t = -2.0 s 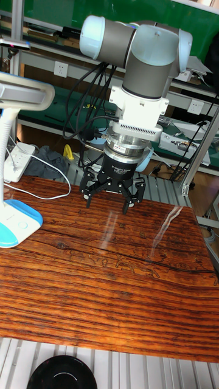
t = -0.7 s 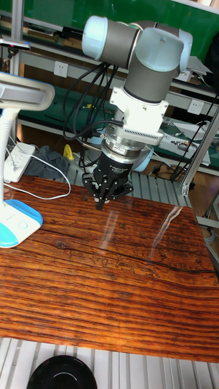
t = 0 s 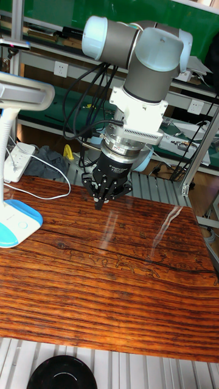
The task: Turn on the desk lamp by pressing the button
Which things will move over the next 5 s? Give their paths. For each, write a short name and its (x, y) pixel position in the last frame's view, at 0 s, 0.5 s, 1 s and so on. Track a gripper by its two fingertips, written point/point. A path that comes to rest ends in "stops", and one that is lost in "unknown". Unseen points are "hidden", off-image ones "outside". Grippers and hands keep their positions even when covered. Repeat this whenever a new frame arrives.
black two-finger gripper: (96, 209)/(100, 210) (96, 209)/(99, 210) (89, 208)/(92, 209) (87, 208)/(90, 208) (86, 207)/(89, 208) (88, 210)/(91, 211) (89, 214)/(92, 215) (76, 215)/(78, 215) (64, 215)/(67, 215) (66, 213)/(69, 214) (64, 216)/(67, 217)

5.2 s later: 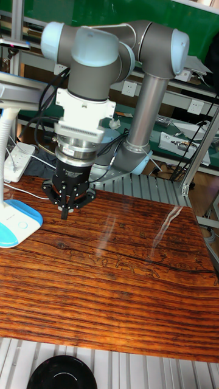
black two-finger gripper: (63, 219)/(65, 219) (65, 224)/(68, 224) (74, 232)/(77, 233) (78, 238)/(81, 239) (78, 236)/(80, 237) (71, 229)/(73, 230) (65, 223)/(67, 224) (54, 222)/(56, 223) (43, 220)/(45, 222) (33, 219)/(36, 221) (31, 218)/(34, 220)

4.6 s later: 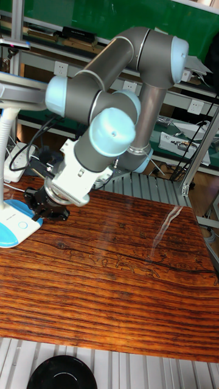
black two-finger gripper: (33, 219)/(35, 221) (31, 218)/(33, 219) (31, 218)/(33, 219) (30, 218)/(32, 219) (28, 220)/(30, 221) (26, 223)/(29, 224) (27, 223)/(29, 224) (28, 224)/(30, 225) (27, 225)/(30, 227) (27, 225)/(29, 227) (29, 225)/(31, 226)

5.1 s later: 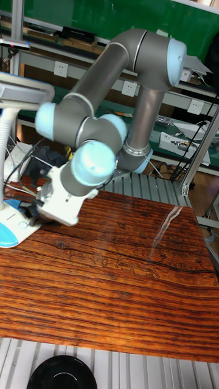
black two-finger gripper: (30, 225)/(32, 226) (25, 210)/(27, 211) (23, 207)/(26, 208) (23, 213)/(26, 214) (23, 219)/(26, 220) (23, 223)/(26, 224) stops

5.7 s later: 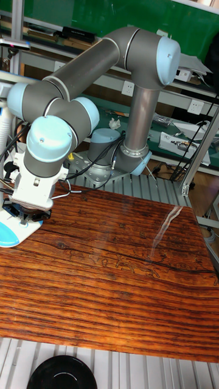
black two-finger gripper: (22, 224)/(24, 225) (21, 224)/(24, 225) (21, 224)/(24, 225) (22, 224)/(24, 225) (22, 225)/(25, 226) (22, 225)/(25, 226) (22, 225)/(25, 226) (22, 224)/(25, 225) (24, 224)/(26, 225) (27, 225)/(30, 226) (34, 228)/(37, 229)

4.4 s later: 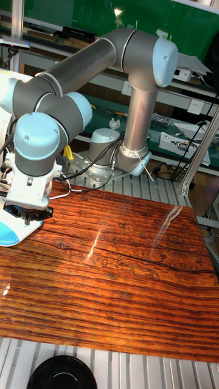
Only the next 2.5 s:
black two-finger gripper: (26, 224)/(28, 225) (33, 227)/(35, 228) (39, 230)/(42, 231) (49, 234)/(52, 235) (58, 237)/(61, 238) (64, 240)/(67, 240)

